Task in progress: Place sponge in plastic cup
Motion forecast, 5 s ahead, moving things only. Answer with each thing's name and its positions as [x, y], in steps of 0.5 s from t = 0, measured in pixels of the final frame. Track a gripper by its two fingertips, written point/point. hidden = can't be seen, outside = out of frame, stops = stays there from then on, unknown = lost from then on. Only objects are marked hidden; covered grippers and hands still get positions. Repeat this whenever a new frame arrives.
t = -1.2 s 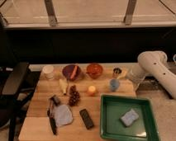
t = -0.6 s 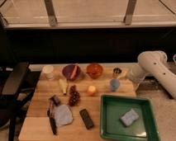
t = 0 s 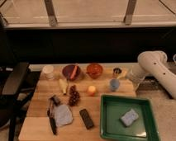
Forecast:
blue sponge: [130, 118] [130, 118] [130, 118] [130, 118] [130, 118] [130, 118] [130, 118] [130, 118] [129, 118] [131, 108] [135, 97]
robot's right gripper: [132, 91]/[117, 82] [132, 91]/[117, 82] [132, 91]/[117, 82] [135, 99]/[118, 90] [137, 108]/[120, 98] [138, 113]/[121, 102] [139, 114]/[122, 103] [139, 119]/[122, 109] [137, 121]/[123, 112] [134, 114]/[131, 112] [140, 99]/[138, 98]

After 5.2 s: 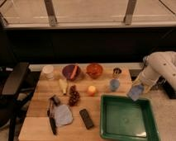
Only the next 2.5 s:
blue sponge: [136, 92] [128, 87] [121, 83] [117, 82] [116, 82] [114, 83]
robot's right gripper: [138, 91]/[136, 90] [127, 81]/[126, 80] [121, 80]/[120, 79] [117, 80]/[116, 80] [120, 83]/[110, 79] [124, 84]/[108, 77]

